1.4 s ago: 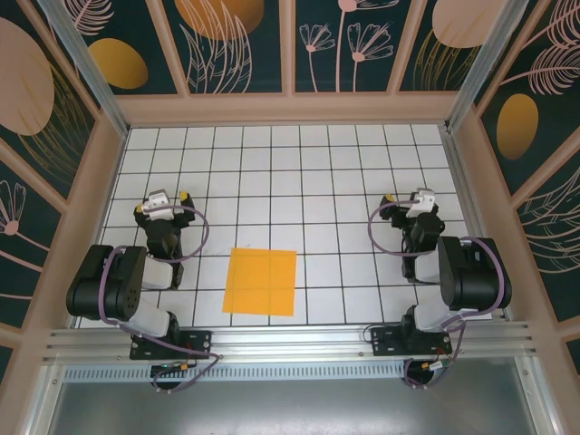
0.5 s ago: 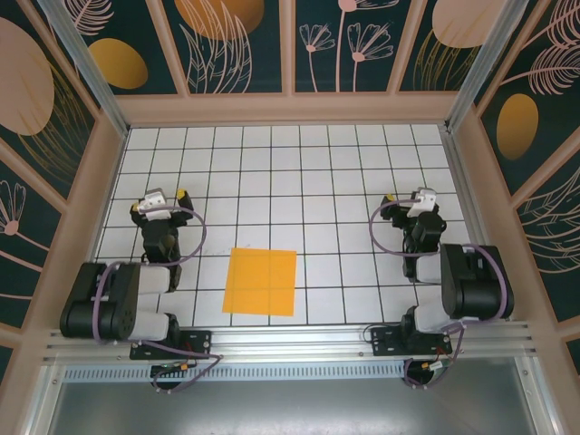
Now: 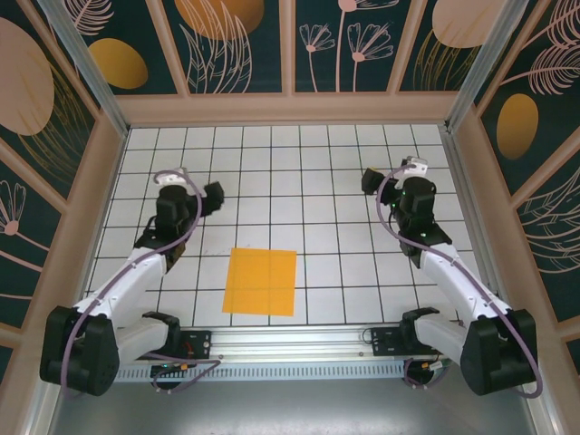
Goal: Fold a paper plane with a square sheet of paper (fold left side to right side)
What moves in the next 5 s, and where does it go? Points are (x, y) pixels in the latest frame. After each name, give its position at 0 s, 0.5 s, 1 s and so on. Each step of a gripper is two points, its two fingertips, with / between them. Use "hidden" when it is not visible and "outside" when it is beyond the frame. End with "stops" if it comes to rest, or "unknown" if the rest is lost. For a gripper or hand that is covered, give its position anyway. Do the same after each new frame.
orange paper sheet: (260, 282) (264, 278) (268, 274) (287, 252) (296, 233) (297, 230) (297, 230) (295, 229) (293, 227) (293, 220) (296, 202)
robot's left gripper: (183, 194)/(213, 185) (246, 260)/(277, 261) (248, 272)/(278, 272) (275, 242)/(303, 244) (283, 221)/(311, 220) (272, 220)/(297, 217) (274, 234)/(296, 231) (275, 234)/(295, 231) (275, 234)/(295, 231) (256, 219)/(279, 213) (253, 189)/(270, 191)
robot's right gripper: (372, 170)/(403, 177) (364, 197)/(394, 206) (366, 198)/(397, 207) (367, 198)/(397, 207) (364, 200)/(394, 209) (335, 203)/(360, 210) (315, 204)/(340, 209) (310, 206)/(331, 211) (299, 216)/(313, 218) (306, 211)/(310, 213) (318, 178)/(319, 178)

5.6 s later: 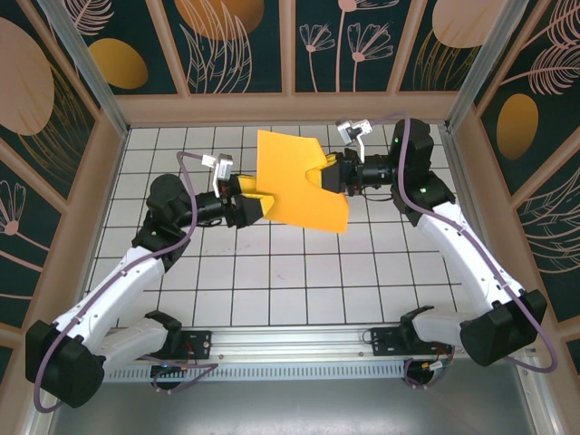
orange paper sheet: (299, 181) (294, 203) (288, 225) (288, 231) (289, 233) (290, 235) (294, 234) (297, 234) stops
robot's left gripper: (266, 185)/(272, 199) (271, 197)/(271, 197) (271, 231)/(272, 231) (267, 241)/(267, 240) (267, 241)/(268, 240) (272, 235)/(282, 231) (286, 237)/(298, 233) (288, 236)/(298, 232) (288, 236)/(298, 233) (275, 228)/(290, 224) (280, 236)/(293, 232)
robot's right gripper: (307, 176)/(307, 172) (316, 169)/(321, 162) (334, 186)/(351, 190) (312, 215)/(322, 218) (305, 222)/(315, 226) (303, 223)/(314, 227) (306, 221)/(316, 226) (299, 213)/(307, 217) (297, 222)/(299, 223) (306, 222)/(307, 222) (310, 227)/(310, 227)

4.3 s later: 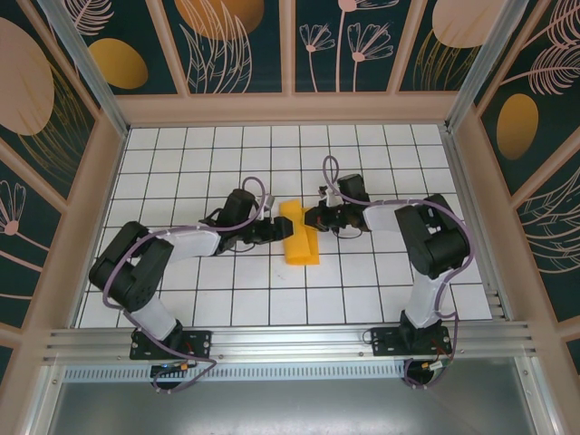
robot's right gripper: (302, 222)/(302, 222) (308, 225)/(309, 225) (311, 225)/(315, 227) (328, 214)/(336, 219) (331, 218)/(340, 222) (331, 218)/(341, 223) (331, 218)/(341, 223) (331, 218)/(341, 223) (330, 218)/(340, 223) (327, 220)/(336, 224) (312, 229)/(314, 230)

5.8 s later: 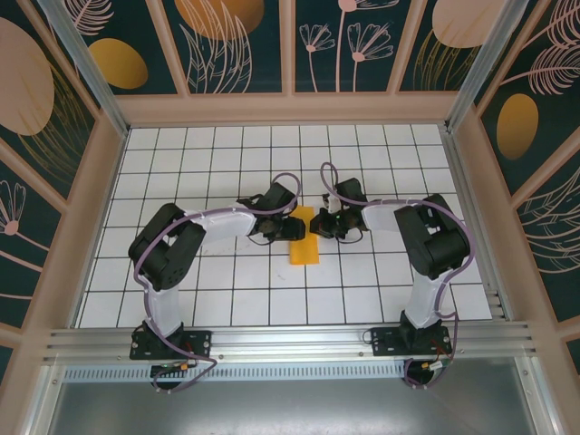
robot's left gripper: (285, 234)/(300, 234) (290, 224)/(302, 223) (292, 236)/(303, 235) (286, 238)/(297, 238) (293, 228)/(302, 227) (293, 230)/(302, 229) (277, 222)/(287, 221) (291, 226)/(299, 225) (289, 223)/(297, 222) (289, 219)/(298, 217) (291, 215)/(300, 214)

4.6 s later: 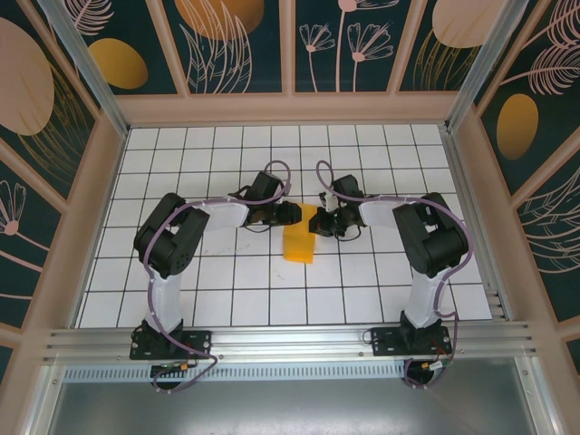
robot's left gripper: (290, 218)/(299, 217) (291, 215)/(300, 213) (293, 211)/(303, 209) (284, 207)/(295, 205) (292, 216)/(300, 215) (291, 226)/(298, 225) (291, 226)/(299, 225) (291, 226)/(299, 225) (295, 230)/(303, 229) (292, 233)/(301, 233) (292, 239)/(300, 239)
robot's right gripper: (310, 232)/(310, 232) (309, 232)/(310, 232) (309, 231)/(309, 231) (309, 231)/(309, 231) (309, 231)/(309, 231) (312, 229)/(313, 229) (309, 201)/(309, 201) (304, 210)/(304, 211) stops

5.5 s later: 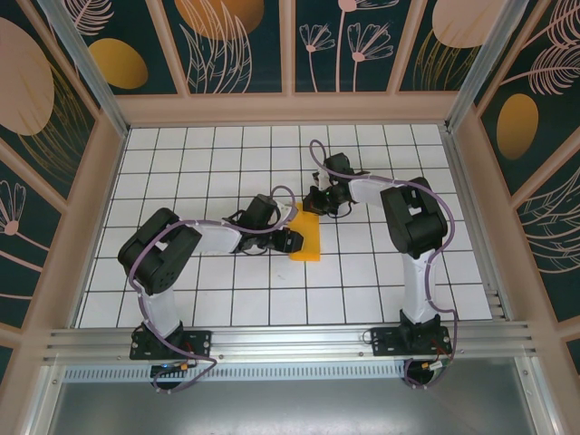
robot's left gripper: (296, 243)/(303, 245) (297, 250)/(304, 252) (298, 258)/(306, 261) (299, 248)/(308, 252) (296, 242)/(304, 243) (295, 242)/(304, 244) (296, 243)/(304, 244) (297, 238)/(307, 239) (297, 225)/(306, 225) (294, 217)/(304, 216) (291, 209)/(301, 207)
robot's right gripper: (304, 211)/(304, 211) (303, 211)/(304, 211) (303, 211)/(304, 211) (303, 211)/(304, 211) (303, 210)/(303, 210) (320, 183)/(330, 185) (312, 240)/(314, 241) stops

